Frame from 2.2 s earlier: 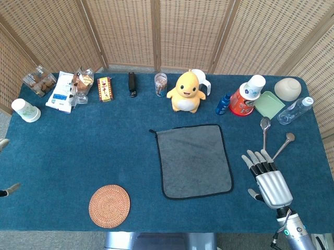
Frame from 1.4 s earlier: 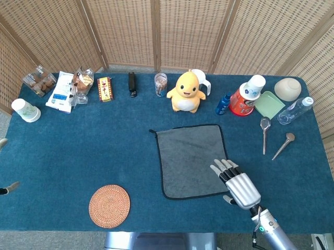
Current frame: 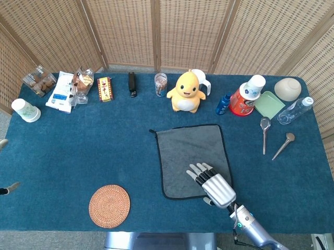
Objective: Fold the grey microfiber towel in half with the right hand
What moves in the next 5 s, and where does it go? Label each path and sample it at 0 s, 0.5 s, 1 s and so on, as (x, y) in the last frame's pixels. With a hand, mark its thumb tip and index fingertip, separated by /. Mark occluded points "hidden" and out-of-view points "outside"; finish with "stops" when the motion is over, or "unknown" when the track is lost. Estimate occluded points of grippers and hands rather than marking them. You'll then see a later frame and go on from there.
grey and blue microfiber towel: (193, 161) (193, 161) (193, 161) (193, 161) (193, 161) (193, 160) (192, 159) (191, 156) (190, 152) (190, 148) (189, 146)
right robot hand: (204, 198)/(187, 171) (202, 198)/(185, 172) (201, 196)/(184, 169) (199, 195)/(186, 175) (197, 192)/(190, 183) (196, 190)/(193, 186) (197, 188)/(195, 185) (195, 179)/(194, 175) (192, 161)/(191, 158) (188, 148)/(187, 145) (184, 141)/(183, 138)

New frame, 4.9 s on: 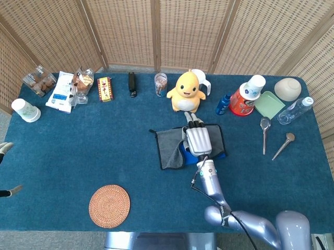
right robot hand: (184, 142)/(184, 139) (181, 137)/(180, 134) (178, 134)/(177, 131) (178, 134)/(177, 130) (178, 137)/(174, 106) (188, 141)/(182, 115) (199, 145)/(192, 122) (202, 147)/(194, 120) (204, 142)/(198, 114) (207, 133)/(205, 103) (209, 127)/(210, 95)

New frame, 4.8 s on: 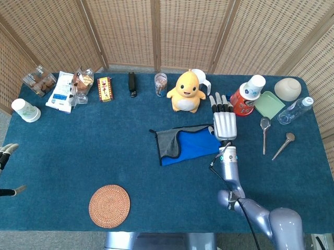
right robot hand: (209, 128)/(210, 96) (208, 125)/(209, 94) (205, 124)/(206, 93) (205, 131)/(204, 101) (206, 129)/(206, 99) (201, 127)/(204, 98) (200, 129)/(202, 99) (198, 138)/(195, 107) (195, 150)/(186, 120) (188, 159)/(177, 129) (182, 161)/(175, 130)

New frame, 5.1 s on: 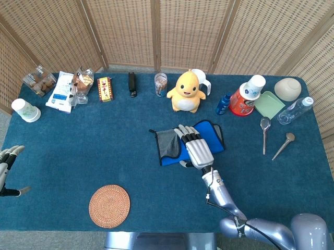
right robot hand: (181, 162)/(175, 130) (175, 159)/(171, 127) (173, 152)/(169, 120) (168, 153)/(163, 121) (173, 153)/(168, 121) (174, 156)/(168, 125) (171, 153)/(166, 121) (165, 149)/(162, 117) (161, 146)/(157, 114) (159, 144)/(156, 113) (165, 145)/(163, 112)

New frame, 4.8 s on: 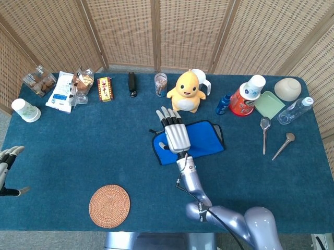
right robot hand: (159, 143)/(157, 111) (174, 148)/(172, 115) (210, 151)/(214, 116) (247, 166)/(255, 132) (259, 173)/(269, 139) (253, 174)/(259, 143) (231, 166)/(232, 153) (216, 156)/(219, 145) (215, 151)/(216, 135) (216, 149)/(218, 134) (219, 149)/(222, 137)

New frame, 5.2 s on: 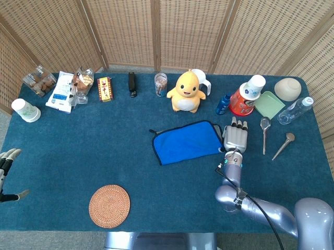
right robot hand: (220, 149)/(223, 137) (219, 149)/(223, 138) (216, 150)/(220, 137) (206, 148)/(212, 129) (205, 145)/(213, 130) (210, 145)/(221, 134) (212, 147)/(224, 138) (212, 148)/(223, 139) (216, 150)/(222, 141) (218, 150)/(224, 141) (222, 148)/(229, 140)

